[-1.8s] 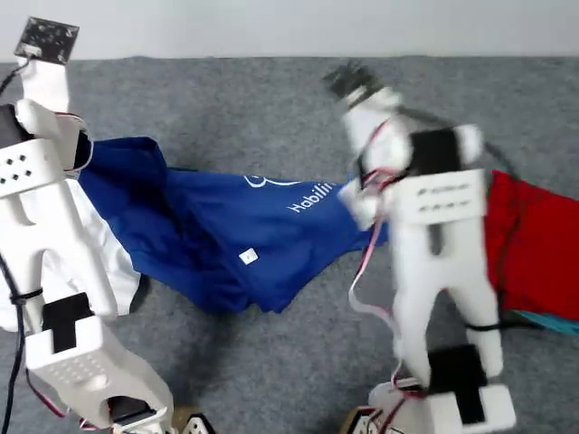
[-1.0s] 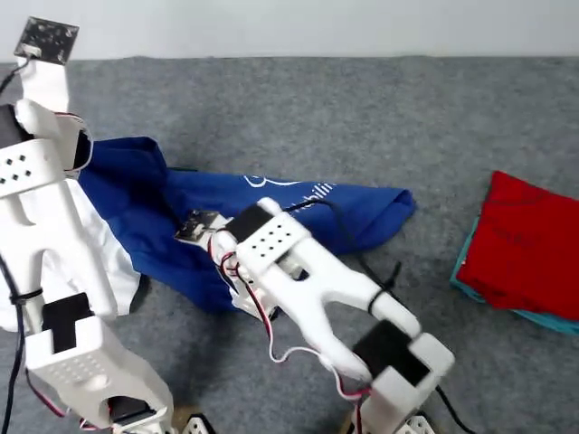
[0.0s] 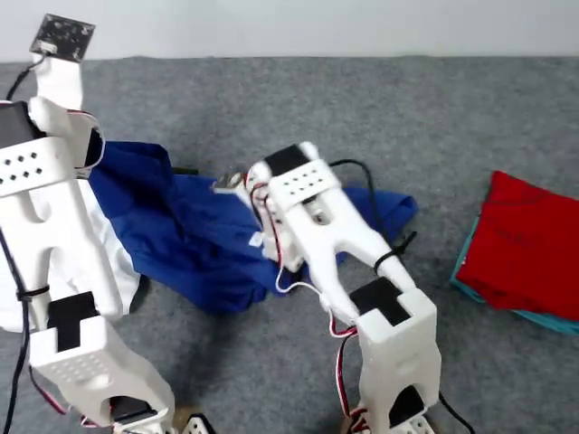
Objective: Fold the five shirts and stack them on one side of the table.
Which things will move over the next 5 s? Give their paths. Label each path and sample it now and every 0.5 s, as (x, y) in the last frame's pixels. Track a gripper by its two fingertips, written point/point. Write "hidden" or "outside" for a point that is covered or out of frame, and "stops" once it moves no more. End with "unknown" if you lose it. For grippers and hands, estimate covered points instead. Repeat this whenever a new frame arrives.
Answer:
blue shirt: (237, 223) (239, 222) (240, 221) (240, 220) (240, 220) (223, 193) (211, 136) (204, 158) (207, 222) (243, 231) (264, 225)
left gripper: (83, 167)/(89, 167) (95, 163)/(100, 163) (101, 161)/(107, 161) (101, 161)/(107, 161) (101, 161)/(107, 161) (76, 112)/(82, 112) (20, 30)/(27, 30) (0, 41)/(5, 41) outside (110, 93)/(116, 94) (169, 82)/(175, 85)
right gripper: (300, 269)/(306, 265) (304, 263)/(310, 258) (309, 251)/(314, 247) (315, 232)/(320, 228) (320, 213)/(326, 209) (360, 159)/(365, 154) (422, 101)/(427, 95) (444, 110)/(450, 105) (447, 165)/(454, 159) (417, 149)/(422, 144) (395, 131)/(401, 126)

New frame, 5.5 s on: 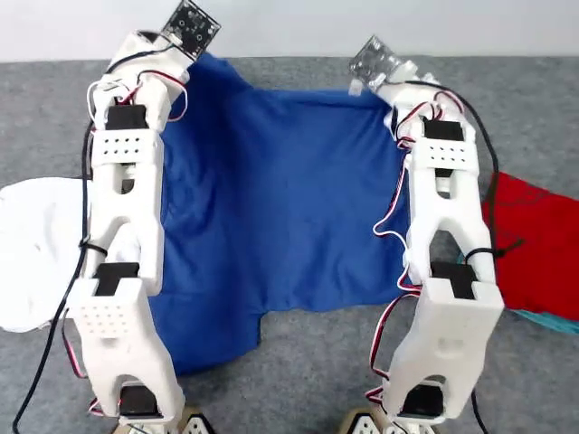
blue shirt: (269, 212) (270, 232) (271, 252) (271, 259) (271, 262) stops
left gripper: (179, 80)/(185, 83) (171, 151)/(176, 156) (163, 223)/(166, 228) (156, 269)/(160, 274) (147, 301)/(152, 307) (136, 306)/(149, 318) (124, 296)/(149, 317) (71, 328)/(95, 325) (59, 338)/(80, 329) stops
right gripper: (389, 107)/(394, 102) (401, 154)/(405, 149) (412, 200)/(416, 195) (418, 231)/(422, 226) (415, 252)/(419, 246) (391, 249)/(398, 241) (355, 234)/(369, 223) (249, 259)/(262, 246) (237, 301)/(249, 289) (216, 290)/(227, 279) (172, 254)/(182, 243)

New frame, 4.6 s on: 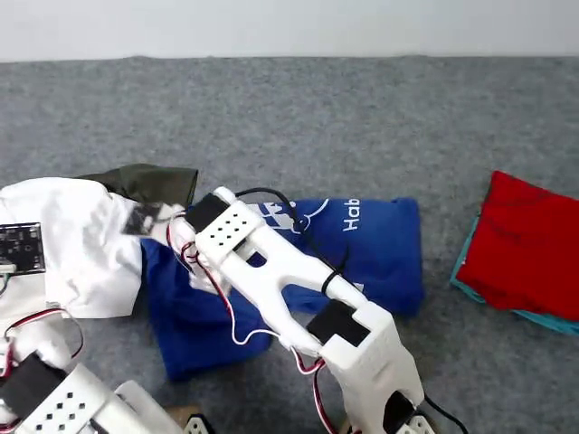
left gripper: (59, 336)/(81, 327) (59, 336)/(81, 327) (59, 336)/(81, 327) (59, 336)/(81, 327) (59, 336)/(81, 327) (59, 336)/(81, 327) (58, 338)/(79, 329) (57, 339)/(77, 330) (43, 354)/(60, 345) (34, 363)/(51, 354) (34, 363)/(51, 354)
right gripper: (210, 285)/(221, 274) (163, 246)/(172, 235) (156, 235)/(165, 224) (183, 277)/(192, 266) (191, 288)/(200, 278) (199, 300)/(208, 289) (208, 305)/(219, 293) (218, 310)/(229, 297) (194, 348)/(204, 332) (192, 371)/(201, 353) (188, 349)/(197, 333)

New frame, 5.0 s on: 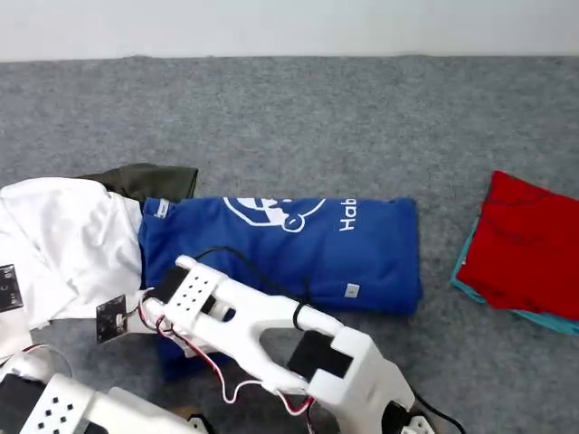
blue shirt: (271, 267) (272, 268) (273, 270) (274, 271) (276, 268) (281, 257) (283, 254) stops
right gripper: (188, 349)/(197, 333) (192, 359)/(199, 346) (196, 369)/(202, 358) (196, 362)/(201, 355) (195, 336)/(199, 330) (200, 286)/(204, 281) (220, 252)/(227, 246) (220, 245)/(230, 236) (188, 284)/(198, 273) (208, 222)/(218, 212) (235, 231)/(245, 222)

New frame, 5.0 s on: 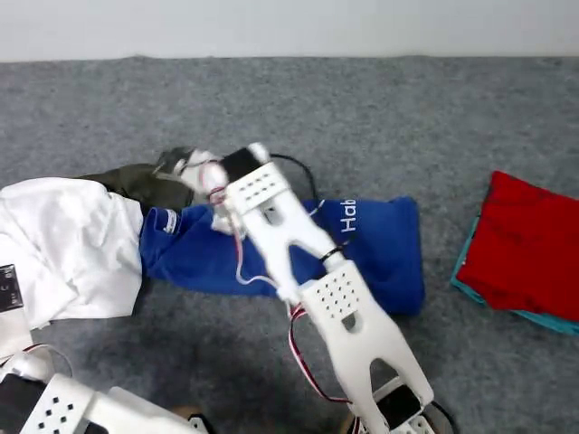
left gripper: (34, 363)/(51, 354) (38, 345)/(54, 337) (85, 305)/(105, 300) (122, 294)/(145, 290) (125, 303)/(148, 300) (126, 307)/(150, 305) stops
right gripper: (235, 231)/(245, 222) (217, 217)/(227, 208) (230, 232)/(240, 223) (237, 230)/(247, 221) (250, 250)/(260, 241) (241, 231)/(252, 222) (286, 230)/(303, 223) (330, 229)/(354, 223) (367, 230)/(396, 226) (369, 237)/(400, 233) (368, 227)/(398, 223)

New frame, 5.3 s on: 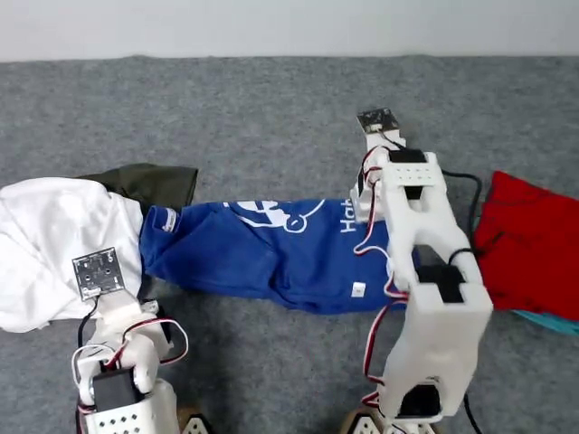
blue shirt: (285, 252) (286, 251) (286, 251) (287, 250) (318, 247) (323, 246) (288, 246) (260, 246) stops
right gripper: (365, 213)/(394, 208) (371, 201)/(394, 197) (373, 235)/(391, 231) (382, 230)/(388, 228) (412, 217)/(418, 214) (393, 213)/(398, 209) (298, 220)/(304, 216) (228, 224)/(235, 219) (256, 214)/(271, 205) (243, 238)/(261, 225) (197, 282)/(212, 268)

